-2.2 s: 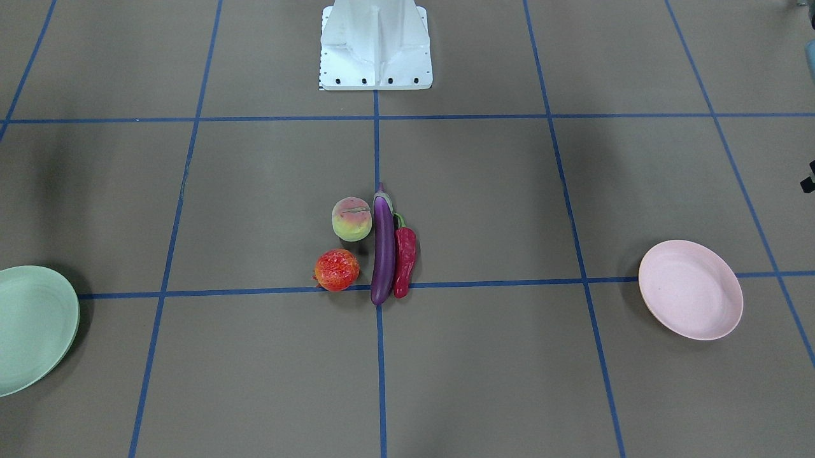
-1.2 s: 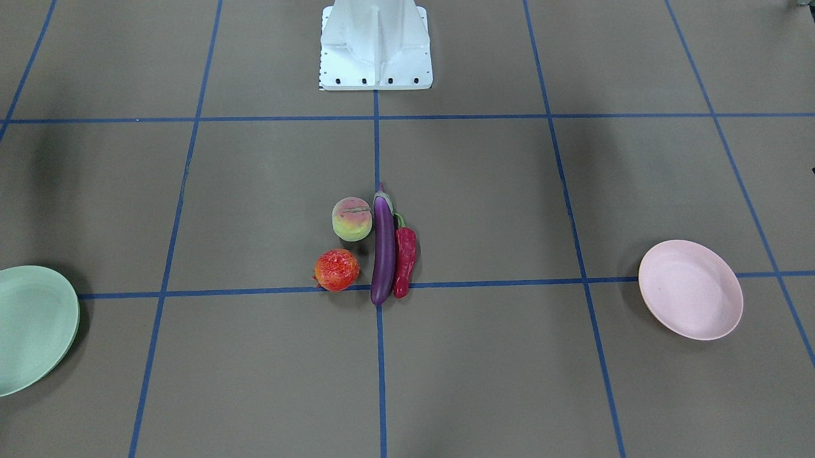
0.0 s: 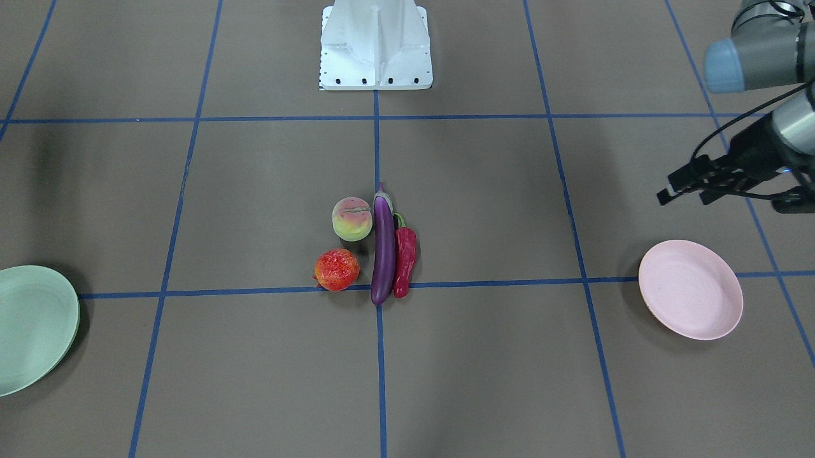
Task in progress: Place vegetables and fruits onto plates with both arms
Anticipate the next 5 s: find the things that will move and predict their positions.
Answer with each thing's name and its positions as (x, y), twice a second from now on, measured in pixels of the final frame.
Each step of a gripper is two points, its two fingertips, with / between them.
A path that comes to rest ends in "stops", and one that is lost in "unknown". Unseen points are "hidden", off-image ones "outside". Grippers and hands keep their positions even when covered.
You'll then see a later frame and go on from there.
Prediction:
robot's left gripper: (700, 202)/(661, 201) (533, 207)/(489, 209) (441, 234)/(395, 229) (441, 253)/(410, 247) (441, 258)/(412, 255) (433, 265)/(404, 262) (428, 266)/(400, 263) (425, 267)/(398, 264) (423, 267)/(397, 264) (416, 265)/(398, 263) (410, 260)/(398, 258)

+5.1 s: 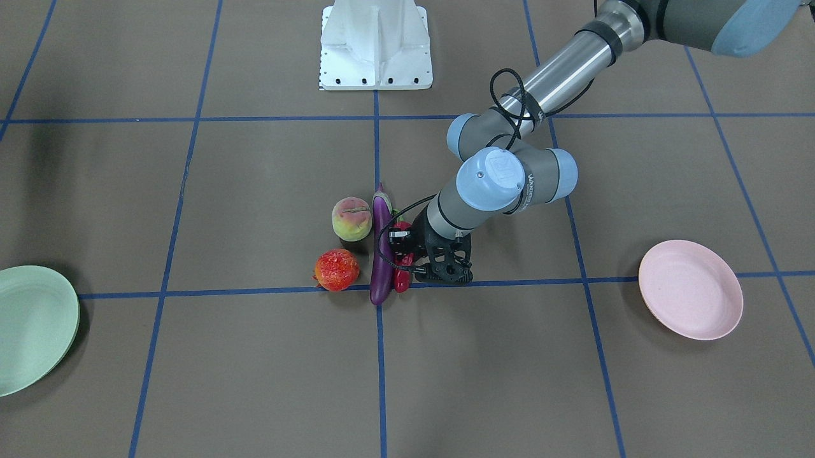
red chili pepper: (402, 254) (496, 270) (590, 285) (648, 289) (685, 288) (712, 288) stops
robot's left gripper: (411, 260)/(398, 258) (449, 267)/(437, 265) (599, 285)/(589, 287) (699, 300)/(690, 304) (736, 290)/(705, 299) (716, 288)/(683, 299) (599, 271)/(566, 284) (482, 254)/(443, 262) (460, 249)/(421, 259) (456, 249)/(417, 258) (429, 236)/(389, 244)
robot's right gripper: outside outside outside (41, 189)/outside (98, 182)/(53, 192) (185, 191)/(136, 198) (275, 208)/(226, 208) (330, 255)/(287, 248) (353, 267)/(313, 255) (355, 266)/(316, 253) (343, 278)/(311, 265)

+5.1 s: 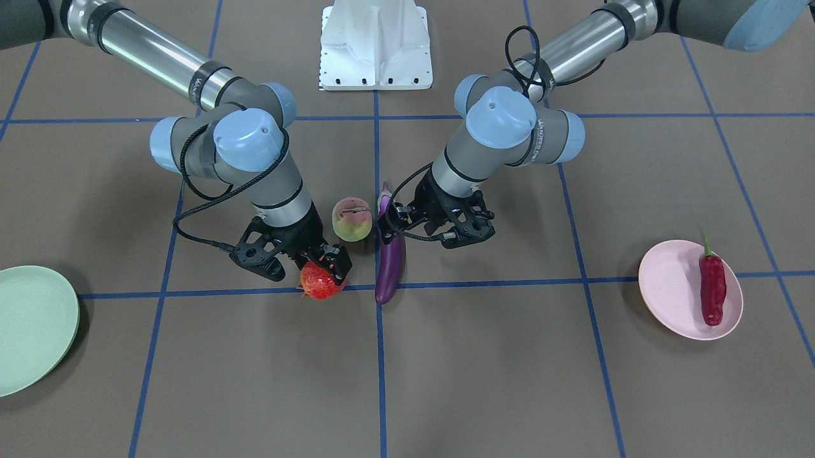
purple eggplant: (388, 247) (384, 248) (380, 249) (378, 251) (376, 252) (450, 268) (529, 285) (597, 296) (634, 291) (672, 286) (702, 282)
red pomegranate: (322, 279) (219, 311) (116, 344) (71, 341) (27, 337) (19, 324) (12, 310) (6, 300) (5, 297) stops
yellow-pink peach: (352, 219) (352, 219) (352, 219) (342, 219) (333, 219) (337, 220) (342, 222) stops
robot's left gripper: (425, 235)/(386, 242) (402, 242)/(364, 249) (400, 253)/(364, 259) (390, 251)/(360, 256) (382, 252)/(363, 255) (393, 270)/(373, 274) (482, 293)/(463, 300) (622, 289)/(606, 296) (697, 277)/(679, 281) (708, 282)/(686, 287) (723, 285)/(677, 296)
robot's right gripper: (339, 282)/(306, 268) (239, 330)/(205, 313) (136, 350)/(100, 334) (85, 351)/(49, 336) (45, 342)/(9, 329) (23, 322)/outside (13, 304)/outside (25, 300)/outside (68, 280)/(18, 279) (174, 251)/(130, 246) (256, 218)/(216, 212)

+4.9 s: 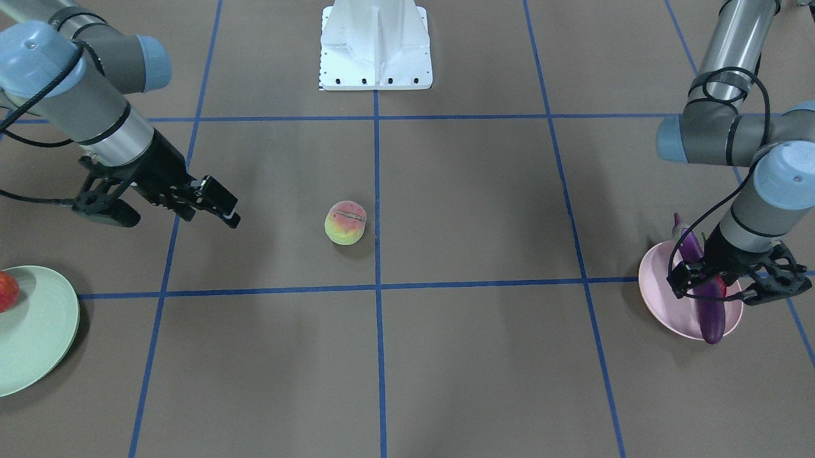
yellow-pink peach: (345, 223) (345, 223) (345, 223) (345, 223) (345, 224) (330, 236) (270, 268) (211, 301) (152, 322) (96, 305) (41, 288)
robot's left gripper: (723, 284)/(677, 295) (719, 285)/(674, 295) (709, 280)/(665, 290) (707, 279)/(663, 290) (707, 279)/(663, 289) (707, 278)/(663, 288) (706, 277)/(663, 287) (704, 275)/(661, 286) (702, 272)/(659, 283) stops
robot's right gripper: (237, 224)/(196, 218) (318, 204)/(280, 195) (352, 203)/(318, 191) (362, 212)/(328, 199) (368, 223)/(334, 210) (364, 226)/(333, 213) (361, 230)/(333, 218) (307, 270)/(277, 255) (154, 334)/(119, 317) (67, 341)/(30, 323) (34, 335)/outside

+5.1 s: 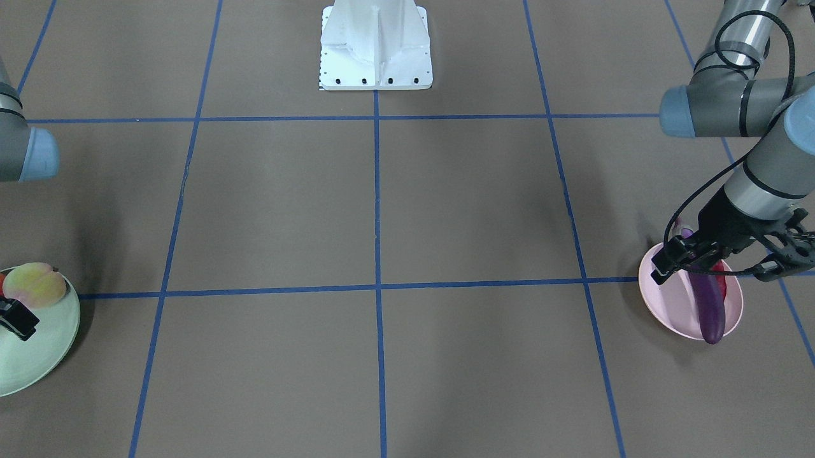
yellow-pink peach: (34, 286) (23, 291) stops
robot's left gripper: (699, 269)/(657, 280) (699, 262)/(656, 271) (751, 254)/(702, 250) outside/(778, 243) outside outside outside outside outside outside outside
robot's right gripper: (30, 334)/outside outside outside outside outside outside outside outside outside stops

